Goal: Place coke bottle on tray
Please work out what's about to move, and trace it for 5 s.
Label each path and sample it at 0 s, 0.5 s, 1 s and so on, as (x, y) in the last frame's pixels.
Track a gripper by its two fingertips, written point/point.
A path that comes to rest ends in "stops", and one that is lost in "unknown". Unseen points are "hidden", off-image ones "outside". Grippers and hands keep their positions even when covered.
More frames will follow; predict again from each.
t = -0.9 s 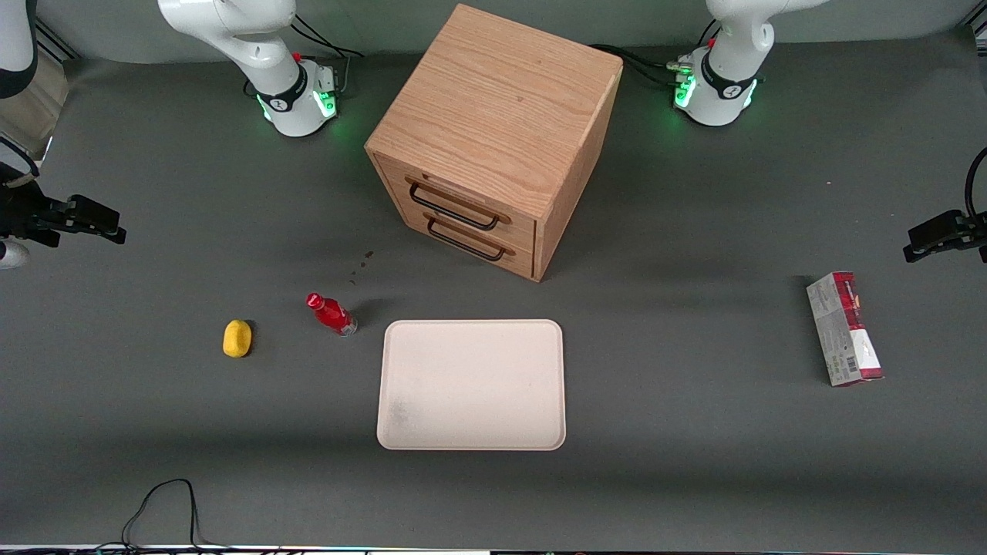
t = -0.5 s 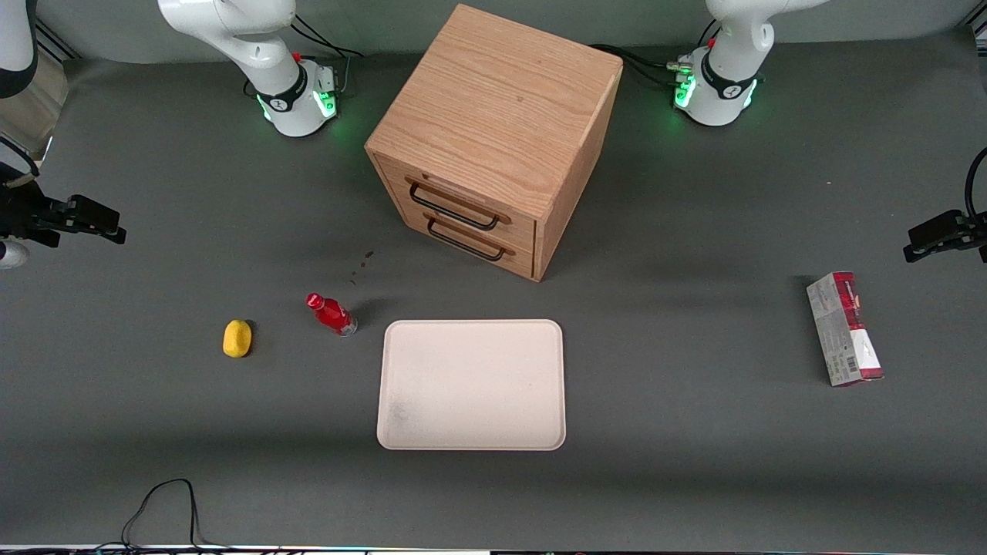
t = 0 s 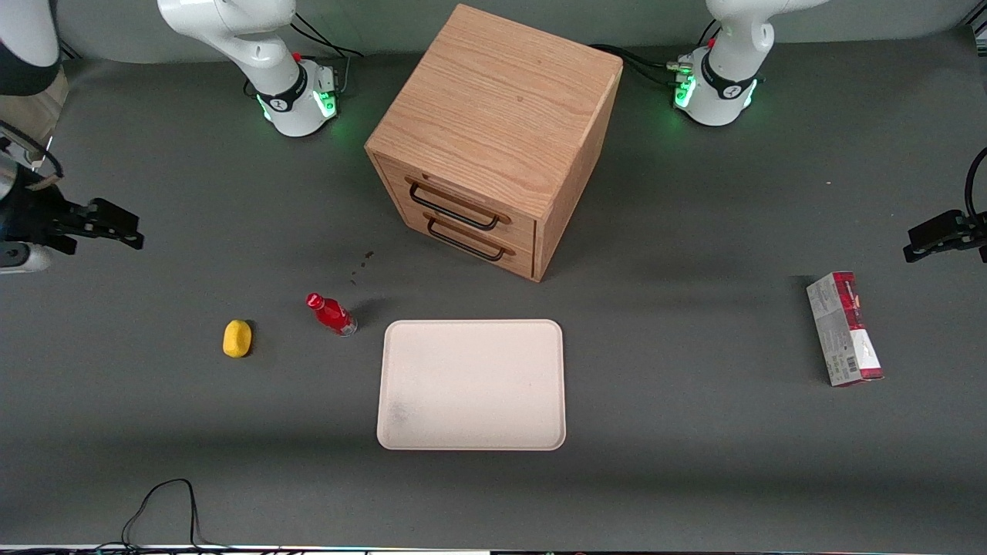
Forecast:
red coke bottle: (332, 315) (332, 315) (332, 315) (332, 315) (332, 315) (332, 315) (332, 315) (325, 315) (284, 291) (258, 275) (306, 329)
gripper: (78, 249)/(140, 244) (187, 267)/(247, 263) (221, 271)/(279, 267) (256, 294)/(308, 291) (283, 303)/(330, 299) (295, 305)/(339, 302) (309, 307)/(330, 305) (307, 307)/(322, 306) (258, 283)/(277, 282) (221, 258)/(241, 257) (277, 322)/(297, 319)

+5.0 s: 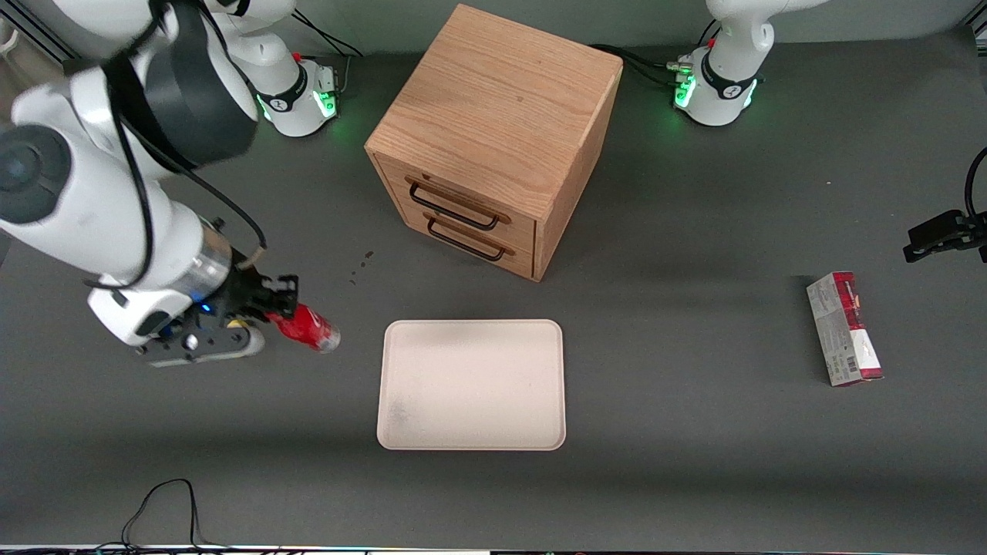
red coke bottle: (304, 327) (355, 367) (377, 381) (393, 398) stops
gripper: (274, 318)/(294, 315) (330, 356)/(349, 352) (355, 374)/(373, 371) (374, 392)/(390, 390) (370, 398)/(398, 393) (322, 366)/(375, 359) (225, 297)/(286, 297) (103, 265)/(163, 265) (80, 252)/(138, 251) (71, 241)/(128, 242) (74, 235)/(131, 236)

